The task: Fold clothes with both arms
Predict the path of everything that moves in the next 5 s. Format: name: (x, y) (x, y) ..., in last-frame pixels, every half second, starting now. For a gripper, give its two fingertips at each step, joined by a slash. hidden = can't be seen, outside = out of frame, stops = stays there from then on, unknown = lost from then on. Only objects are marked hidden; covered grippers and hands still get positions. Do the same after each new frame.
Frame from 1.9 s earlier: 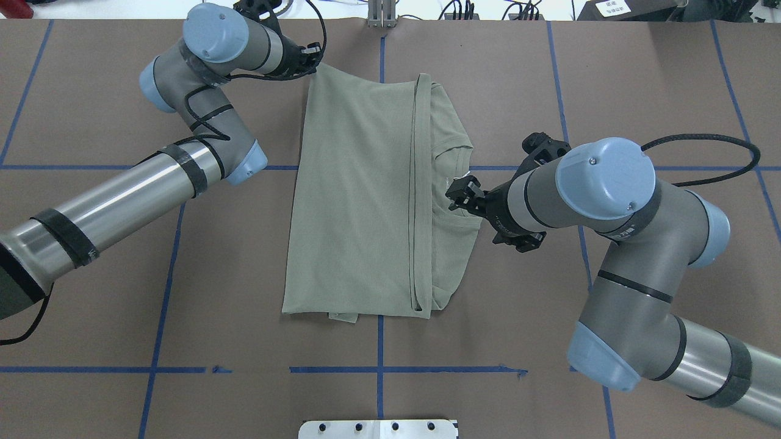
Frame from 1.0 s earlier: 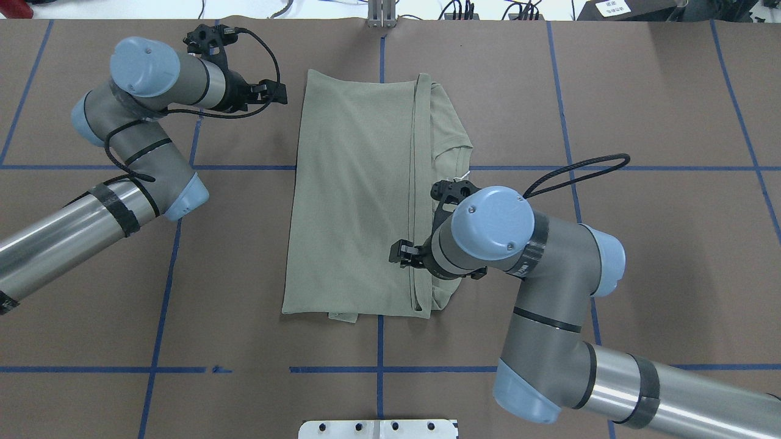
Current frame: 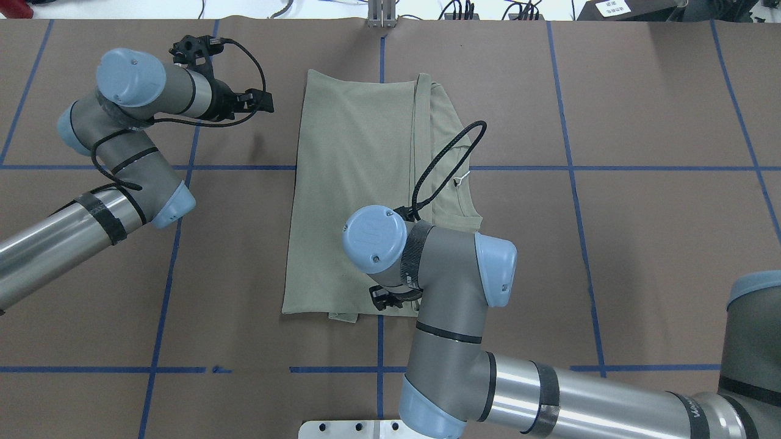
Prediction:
robot's right gripper: (401, 302)/(445, 285) (411, 306)/(453, 288) (448, 307)/(489, 285) (485, 305)/(528, 281) (440, 266)/(483, 246) (422, 229)/(463, 212) (453, 216)/(494, 198) (472, 204)/(513, 186) (430, 177)/(471, 165) (435, 158)/(475, 147) (462, 135)/(503, 125)

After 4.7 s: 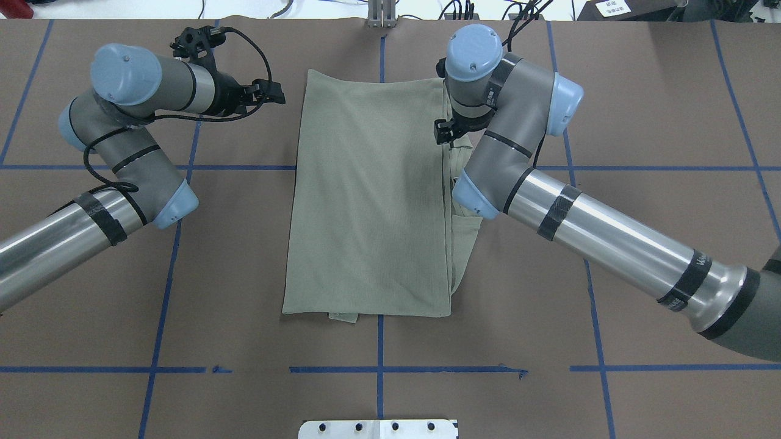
robot's left gripper: (248, 109)/(284, 99) (251, 113)/(286, 103) (254, 119)/(289, 110) (263, 122)/(297, 110) (263, 122)/(297, 111) (262, 123)/(296, 111) (264, 127)/(298, 113) (290, 214)/(323, 193) (282, 294)/(320, 274) (284, 315)/(320, 295) (287, 316)/(316, 300)
robot's right gripper: (453, 144)/(493, 133) (457, 142)/(500, 136) (424, 213)/(468, 226) (419, 266)/(457, 293) (426, 279)/(457, 304) (440, 295)/(450, 302) (444, 294)/(446, 295) (451, 295)/(453, 296) stops

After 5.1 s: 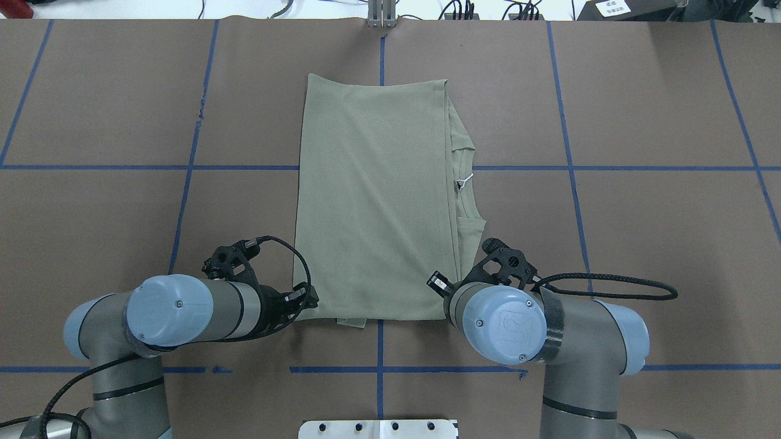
olive green shirt: (382, 201) (382, 203) (382, 208) (377, 248) (378, 214) (379, 195) (379, 191) (378, 184) stops
robot's left gripper: (288, 316)/(316, 301) (302, 309)/(304, 308) (291, 316)/(292, 316) (286, 347)/(287, 346) (306, 243)/(307, 243) (287, 149)/(288, 149) (293, 135)/(294, 134) (276, 100)/(286, 95) (247, 85)/(269, 79) (155, 74)/(179, 78) (45, 85)/(70, 93)
robot's right gripper: (452, 296)/(454, 297) (451, 297)/(453, 298) (445, 298)/(447, 299) (443, 325)/(445, 327) (449, 230)/(451, 232) (436, 153)/(437, 154) (426, 135)/(427, 137) (435, 103)/(452, 115) (456, 78)/(492, 97) (579, 81)/(621, 87) (676, 113)/(722, 115)

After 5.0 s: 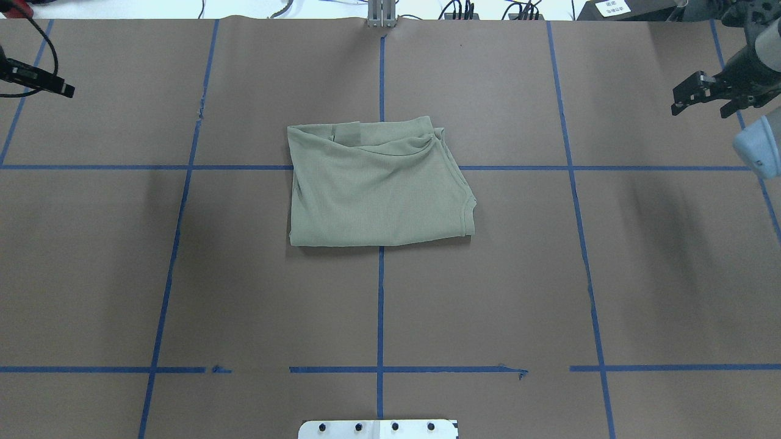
robot's left gripper: (51, 85)/(76, 92) outside/(20, 100) outside outside outside outside outside outside outside outside outside
robot's right gripper: (673, 111)/(718, 114) (718, 133)/(763, 134) (742, 147)/outside (750, 159)/outside (758, 165)/outside (777, 163)/outside outside stops

